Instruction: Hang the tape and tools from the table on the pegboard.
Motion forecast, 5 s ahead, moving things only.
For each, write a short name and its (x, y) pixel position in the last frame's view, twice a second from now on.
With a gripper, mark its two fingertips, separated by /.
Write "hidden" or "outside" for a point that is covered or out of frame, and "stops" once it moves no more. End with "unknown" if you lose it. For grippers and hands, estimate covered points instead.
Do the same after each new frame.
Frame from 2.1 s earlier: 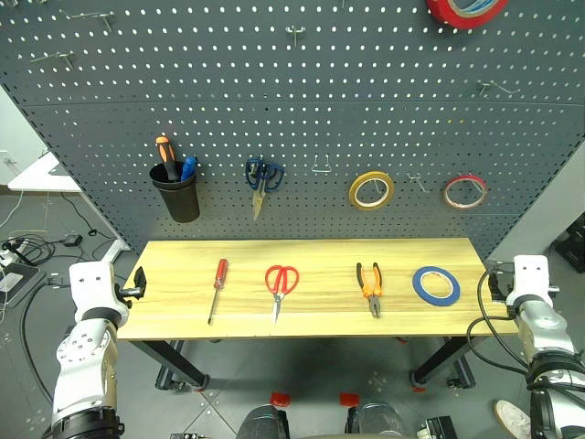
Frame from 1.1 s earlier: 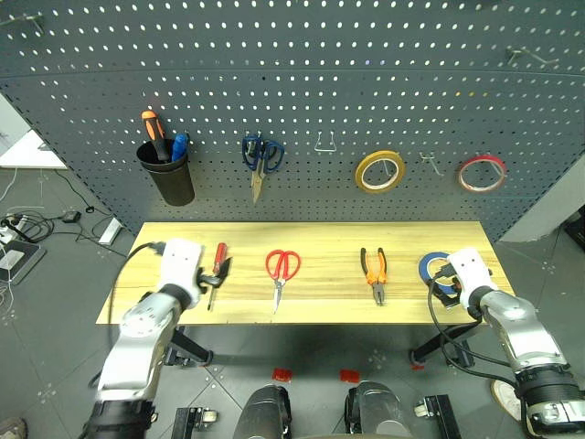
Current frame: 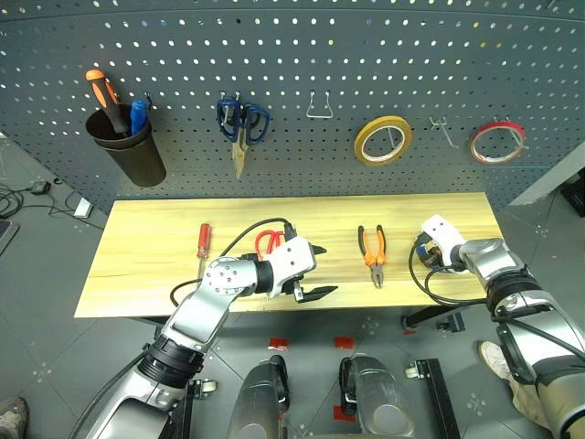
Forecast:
blue tape roll: (441, 249) (460, 215) (445, 166) (432, 137) (430, 139) (434, 141) (426, 139) (414, 138) (421, 140) (435, 141) (442, 140)
orange and black pliers: (373, 253) (374, 253) (373, 253) (372, 253) (370, 253) (367, 251) (352, 226) (299, 126) (276, 28) (287, 34) (306, 45)
red-handled screwdriver: (201, 254) (202, 253) (201, 254) (199, 255) (197, 255) (195, 255) (192, 257) (188, 261) (189, 261) (194, 256) (198, 252)
left gripper: (327, 251)/(338, 287) (335, 202)/(357, 236) (329, 196)/(352, 229) (315, 206)/(335, 240) (283, 256)/(292, 294) (271, 269)/(277, 309) (262, 241)/(278, 274) (214, 195)/(248, 215) (200, 174)/(239, 191) (213, 160)/(252, 179) (224, 157)/(261, 178)
right gripper: (433, 262)/(442, 260) (440, 234)/(447, 230) (419, 198)/(438, 186) (403, 191)/(433, 174) (371, 241)/(404, 233) (359, 260)/(382, 257) (349, 240)/(360, 237) (302, 154)/(315, 151) (277, 62)/(291, 59) (287, 67)/(300, 63) (304, 78)/(317, 74)

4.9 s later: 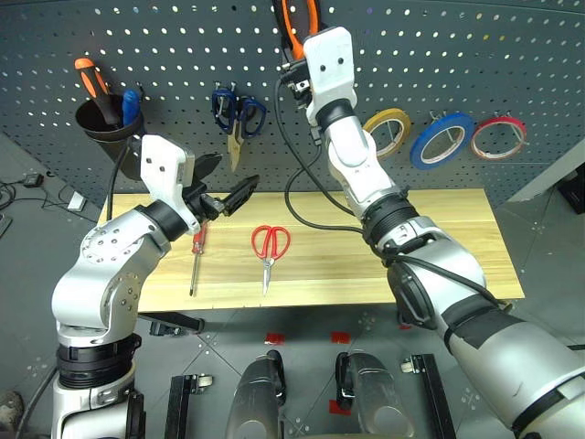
blue tape roll: (441, 141) (445, 137) (440, 138) (436, 138) (434, 138) (434, 142) (423, 143) (419, 143) (415, 144) (410, 143) (417, 139)
orange and black pliers: (303, 40) (316, 66) (324, 83) (321, 82) (319, 82) (318, 90) (305, 94) (304, 95) (301, 95) (296, 96) (299, 91)
red-handled scissors: (270, 252) (271, 248) (271, 248) (269, 249) (268, 249) (268, 247) (261, 245) (228, 181) (220, 148) (214, 143) (214, 137)
red-handled screwdriver: (197, 252) (198, 249) (198, 249) (196, 247) (195, 248) (196, 251) (189, 257) stops
left gripper: (222, 154)/(260, 176) (231, 169)/(266, 188) (234, 176)/(269, 193) (229, 246)/(269, 252) (242, 264)/(270, 266) (254, 263)/(265, 265) (246, 260)/(254, 262) (214, 204)/(221, 206) (207, 175)/(215, 177) (191, 208)/(235, 210) (152, 243)/(196, 244)
right gripper: (302, 73)/(314, 69) (313, 97)/(325, 94) (307, 123)/(355, 119) (306, 236)/(337, 214) (310, 256)/(338, 233) (312, 250)/(341, 230) (315, 242)/(345, 224) (294, 222)/(327, 191) (272, 199)/(309, 164) (264, 202)/(302, 168) (246, 235)/(280, 202)

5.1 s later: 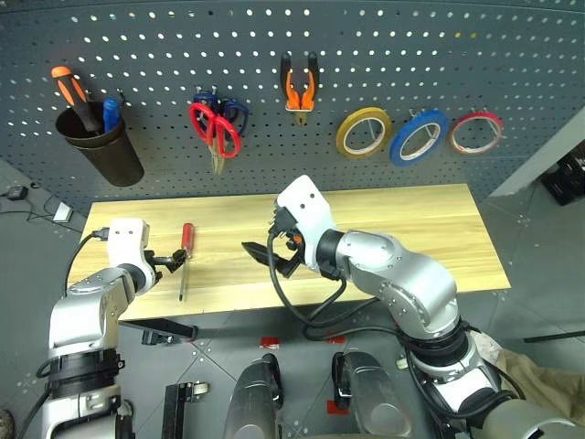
blue tape roll: (419, 138) (434, 119) (426, 120) (418, 136) (401, 162) (374, 161) (358, 160) (354, 160) (355, 162) (358, 165) (363, 169)
orange and black pliers: (300, 90) (300, 62) (295, 63) (299, 83) (296, 118) (269, 125) (250, 128) (249, 128) (250, 130) (253, 133) (261, 138)
red-handled scissors: (215, 135) (207, 115) (200, 117) (209, 130) (220, 157) (195, 166) (178, 172) (177, 173) (179, 174) (184, 175) (193, 177)
red-handled screwdriver: (186, 256) (178, 247) (167, 248) (123, 219) (54, 149) (65, 96) (58, 82) (35, 81) (20, 104) (29, 125) (49, 149)
left gripper: (143, 249)/(185, 251) (158, 237)/(193, 237) (163, 235)/(176, 236) (117, 206)/(135, 206) (48, 143)/(67, 140) (57, 88)/(73, 84) (52, 72)/(67, 68) (29, 66)/(45, 62) (11, 86)/(28, 82) (25, 120)/(46, 116) (60, 175)/(96, 170)
right gripper: (241, 242)/(274, 210) (232, 254)/(263, 219) (226, 245)/(257, 209) (210, 229)/(242, 182) (208, 212)/(250, 177) (208, 204)/(248, 173) (208, 201)/(247, 170) (206, 202)/(245, 170) (190, 206)/(230, 166) (190, 213)/(230, 168) (238, 219)/(279, 185)

